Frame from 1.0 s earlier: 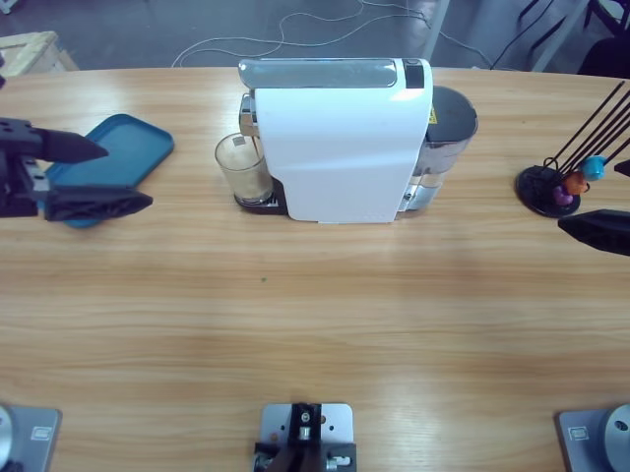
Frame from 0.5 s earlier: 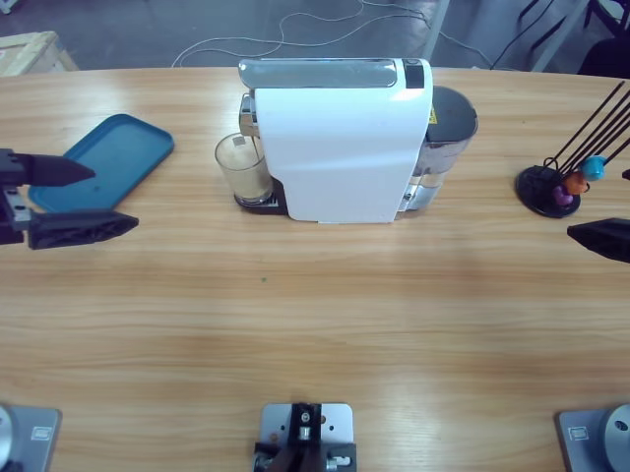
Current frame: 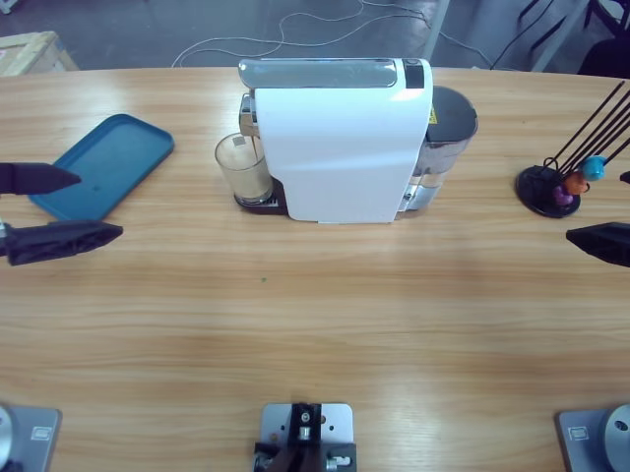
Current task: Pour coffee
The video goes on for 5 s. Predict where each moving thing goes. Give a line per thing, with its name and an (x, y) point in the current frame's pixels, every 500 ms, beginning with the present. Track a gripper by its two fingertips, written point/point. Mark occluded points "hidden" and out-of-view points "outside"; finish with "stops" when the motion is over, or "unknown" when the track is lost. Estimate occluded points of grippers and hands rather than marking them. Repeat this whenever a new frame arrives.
glass cup with coffee: (244, 168) (244, 168) (244, 168) (244, 168) (244, 168) (244, 168) (245, 168) (245, 168) (237, 165) (222, 160) (200, 150)
left gripper: (82, 180)/(123, 230) (83, 182)/(124, 232) (86, 184)/(127, 233) (86, 184)/(127, 233) (125, 194)/(165, 240) (181, 156)/(215, 201) (221, 136)/(250, 181) (236, 133)/(262, 178) (230, 130)/(256, 172) (217, 125)/(243, 164) (194, 115)/(222, 153)
right gripper: (619, 177)/(565, 234) (614, 181)/(563, 240) (607, 187)/(559, 249) (605, 188)/(558, 251) (598, 196)/(553, 260) (582, 207)/(536, 269) (581, 204)/(534, 266) (584, 202)/(537, 265) (582, 204)/(535, 266) (579, 204)/(532, 266) (577, 205)/(530, 266)

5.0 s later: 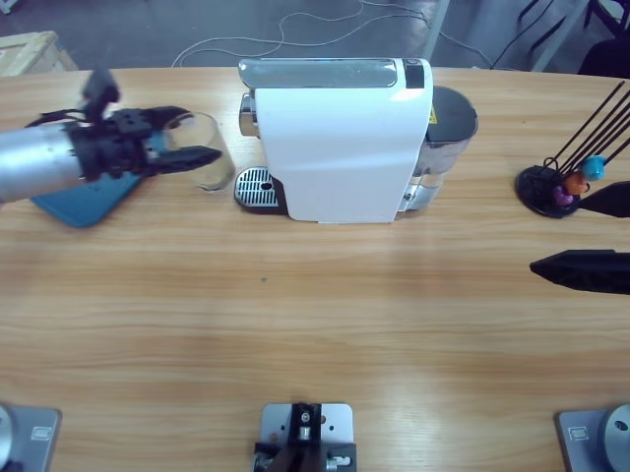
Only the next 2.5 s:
glass cup with coffee: (200, 150) (66, 133) (91, 147) stops
left gripper: (194, 115)/(222, 153) (65, 104)/(87, 120) (91, 121)/(108, 133) (67, 118)/(98, 139) (9, 113)/(47, 147) (36, 140)/(74, 195)
right gripper: (577, 205)/(530, 266) (588, 201)/(541, 265) (588, 201)/(541, 265) (590, 205)/(545, 270) (607, 214)/(562, 280) (619, 205)/(565, 262)

